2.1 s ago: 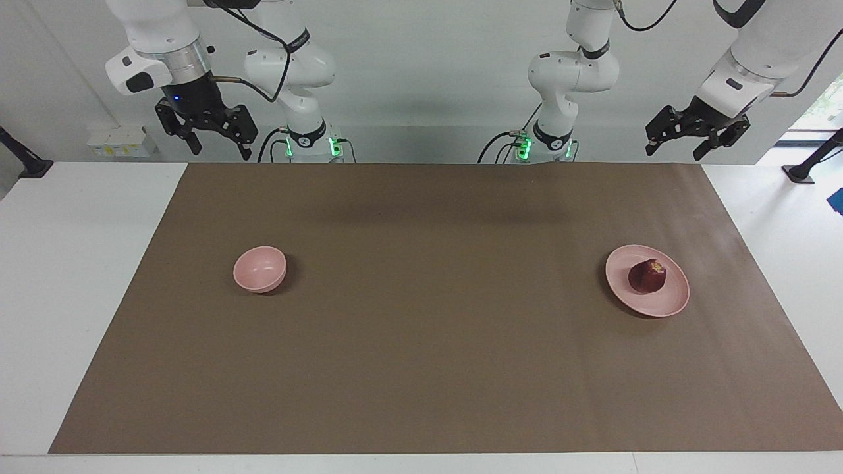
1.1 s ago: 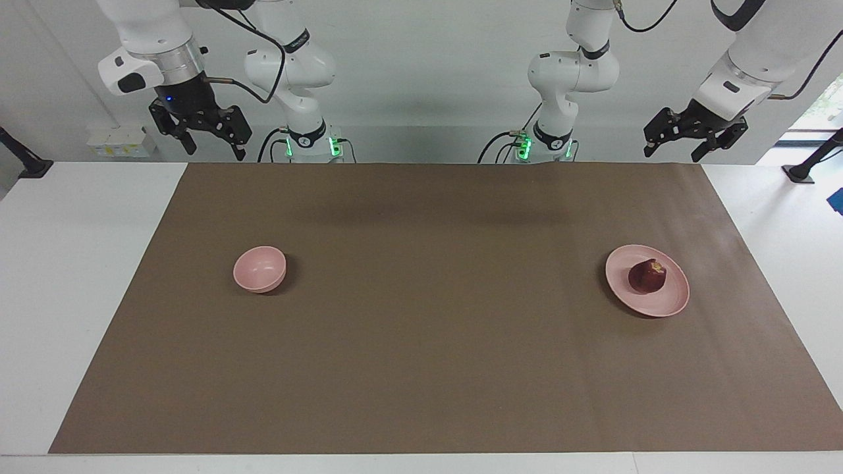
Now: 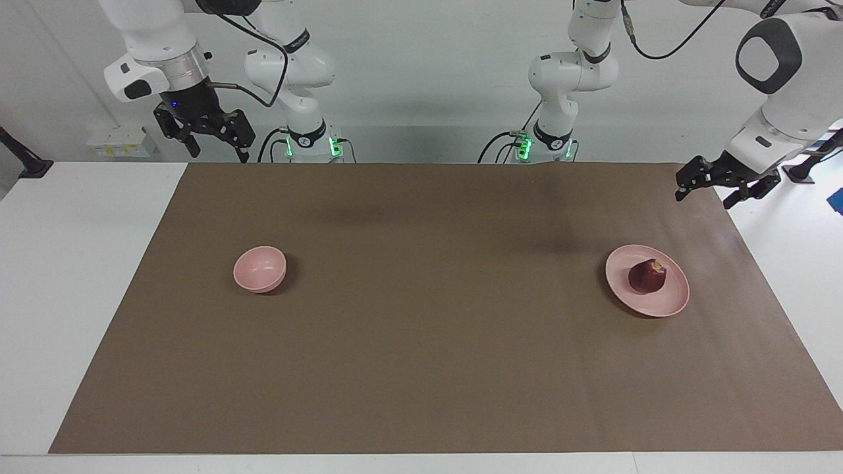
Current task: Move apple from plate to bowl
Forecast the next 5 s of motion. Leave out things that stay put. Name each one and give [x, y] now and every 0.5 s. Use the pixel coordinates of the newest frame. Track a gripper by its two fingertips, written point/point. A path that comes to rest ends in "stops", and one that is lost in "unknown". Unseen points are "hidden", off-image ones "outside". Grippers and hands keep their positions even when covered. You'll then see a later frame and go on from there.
dark red apple: [647, 276] [647, 276] [647, 276] [647, 276] [647, 276] [646, 276] [644, 275] [643, 273] [637, 264] [598, 258] [511, 234]
robot's left gripper: [685, 228]/[730, 239] [663, 256]/[704, 270] [648, 267]/[686, 280] [637, 271]/[675, 283] [641, 269]/[679, 282] [629, 271]/[665, 284] [625, 274]/[656, 285] [625, 266]/[653, 275] [590, 264]/[615, 264] [535, 259]/[554, 256] [474, 241]/[488, 231]
robot's right gripper: [198, 153]/[244, 159] [202, 154]/[248, 159] [203, 154]/[249, 159] [204, 154]/[249, 159] [204, 154]/[249, 159] [211, 155]/[256, 159] [212, 155]/[256, 159] [212, 155]/[256, 159] [232, 160]/[273, 163] [287, 163]/[319, 171] [338, 167]/[359, 182]

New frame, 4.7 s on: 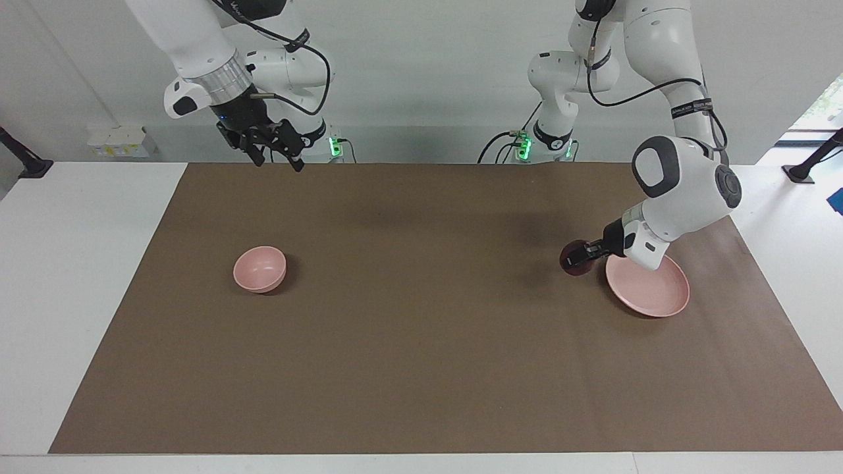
dark red apple: [577, 257] [457, 215] [428, 196] [419, 189] [408, 180] [404, 176] [403, 178] [403, 180] [402, 180] [395, 181] [370, 188]
robot's left gripper: [508, 252]/[525, 247] [448, 229]/[460, 215] [413, 207]/[421, 187] [411, 204]/[417, 182] [398, 193]/[405, 172] [393, 190]/[401, 169] [394, 195]/[400, 173] [394, 195]/[401, 174] [394, 196]/[401, 173] [396, 200]/[406, 175] [435, 230]/[446, 207]
robot's right gripper: [308, 165]/[335, 176] [352, 174]/[366, 198] [371, 187]/[386, 209] [378, 181]/[394, 186] [396, 180]/[413, 183] [395, 181]/[411, 184] [397, 178]/[410, 185] [399, 178]/[411, 185] [398, 178]/[410, 184] [392, 178]/[405, 186] [365, 180]/[383, 188]

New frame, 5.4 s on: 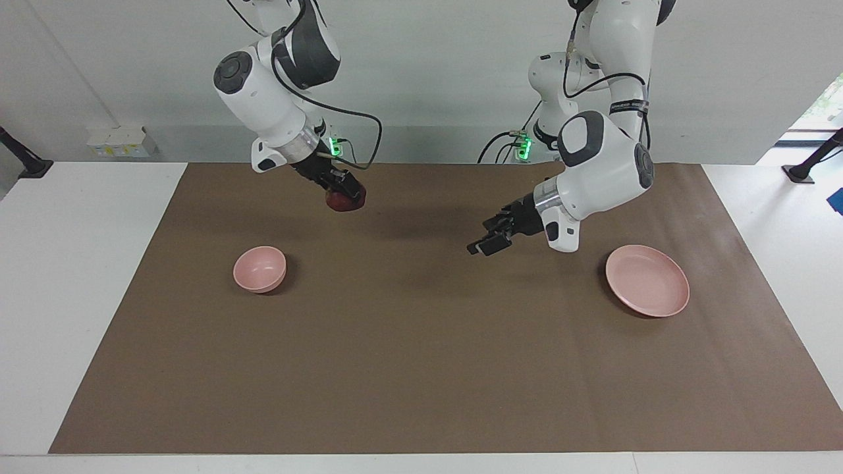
dark red apple: [345, 195] [282, 204] [260, 221] [249, 237] [247, 251] [254, 265] [254, 267] [258, 267] stops
robot's left gripper: [470, 250]/[484, 228] [519, 264]/[542, 250] [572, 260]/[605, 253] [622, 212]/[665, 212] [648, 176]/[694, 175] stops
robot's right gripper: [332, 188]/[356, 198] [271, 198]/[301, 210] [227, 207]/[260, 221] [230, 233]/[262, 246] [234, 251]/[266, 263] [236, 259]/[267, 270] [238, 259]/[269, 270] [236, 257]/[272, 270] [231, 247]/[271, 260] [223, 211]/[267, 222] [215, 140]/[263, 145]

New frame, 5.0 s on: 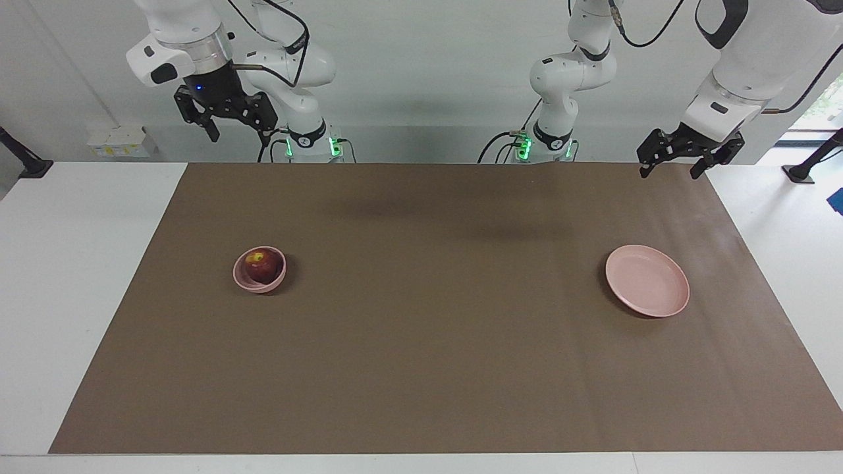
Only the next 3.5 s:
robot's right gripper: [216, 139]/[264, 144] [197, 142]/[244, 144] stops

